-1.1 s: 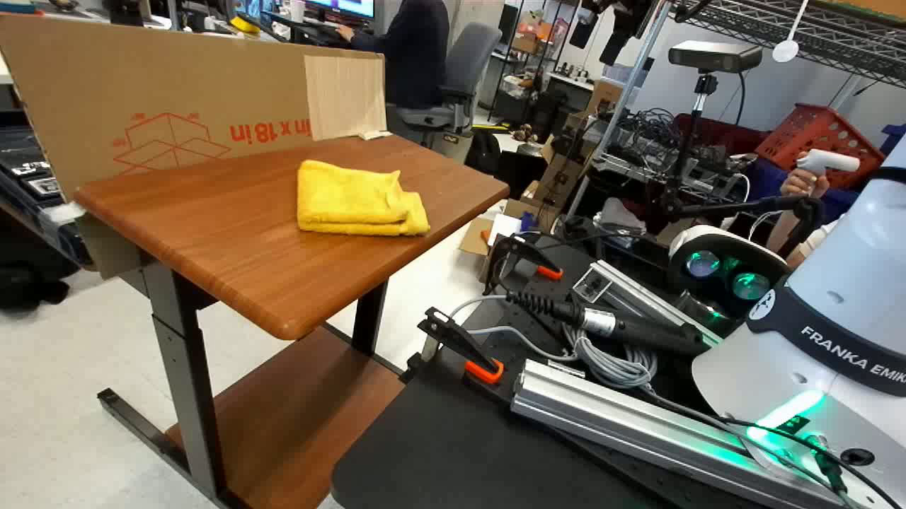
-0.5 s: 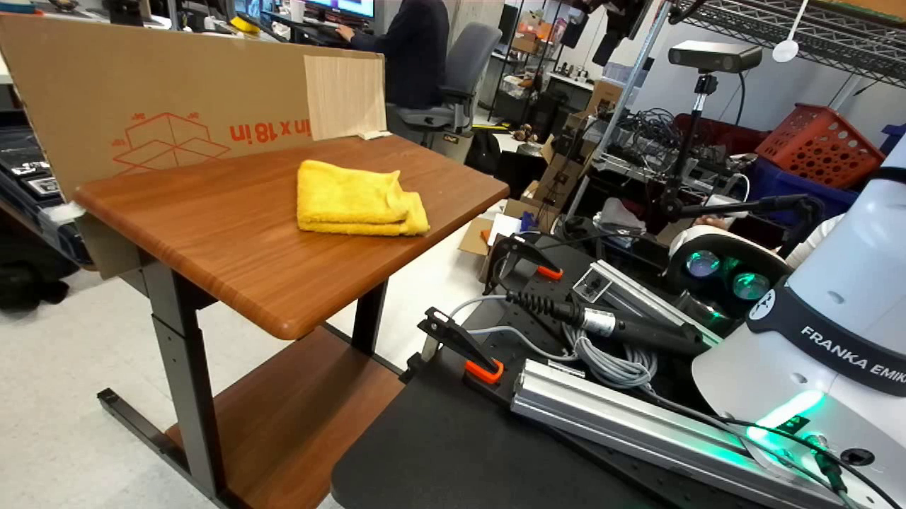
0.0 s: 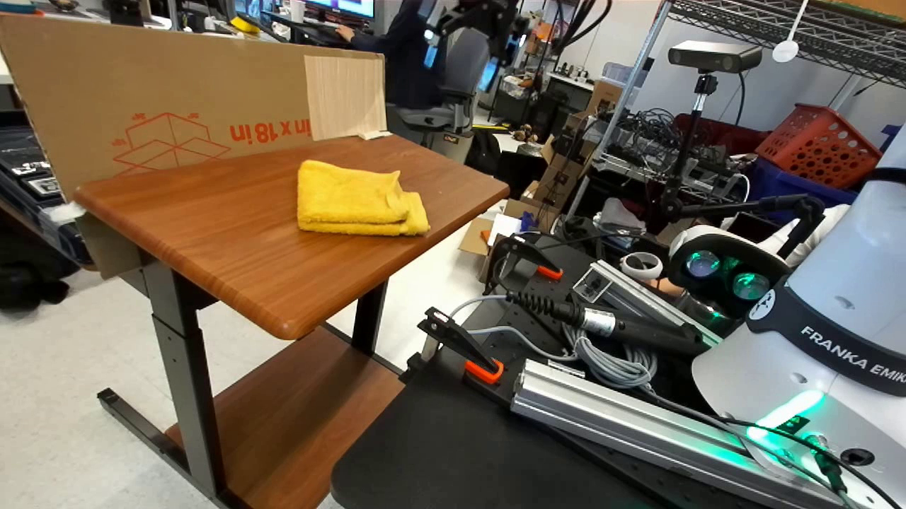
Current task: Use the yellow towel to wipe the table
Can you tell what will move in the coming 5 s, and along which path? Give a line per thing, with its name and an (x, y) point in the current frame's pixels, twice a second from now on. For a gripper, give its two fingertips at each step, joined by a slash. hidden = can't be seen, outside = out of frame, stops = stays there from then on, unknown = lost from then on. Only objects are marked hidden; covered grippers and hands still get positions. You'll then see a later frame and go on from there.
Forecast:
yellow towel: (357, 201) (357, 201) (357, 201) (364, 195) (386, 179) (408, 162) (414, 172) (398, 196) (315, 216) (251, 204) (329, 164)
gripper: (480, 91)/(430, 72) (408, 154)/(351, 153) (409, 170)/(355, 171) (382, 211)/(324, 209) (385, 210)/(332, 201) (442, 181)/(405, 165) (441, 192)/(401, 178) (436, 215)/(387, 209) (358, 240)/(291, 250) (304, 201)/(233, 200) (372, 167)/(325, 157)

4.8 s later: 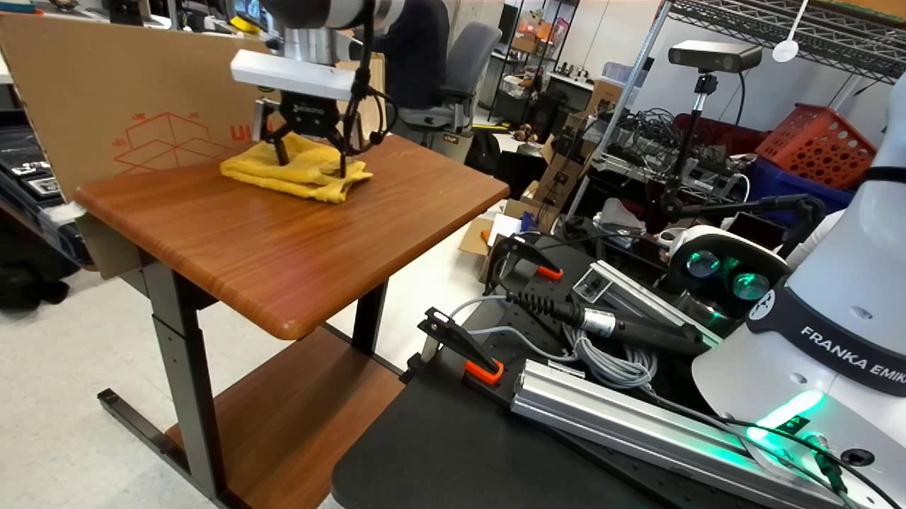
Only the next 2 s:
yellow towel: (296, 168) (376, 159) (413, 165) stops
gripper: (342, 173)/(288, 166) (412, 176)/(371, 165) (448, 174)/(408, 164) (465, 129)/(421, 113) (474, 123)/(428, 105)

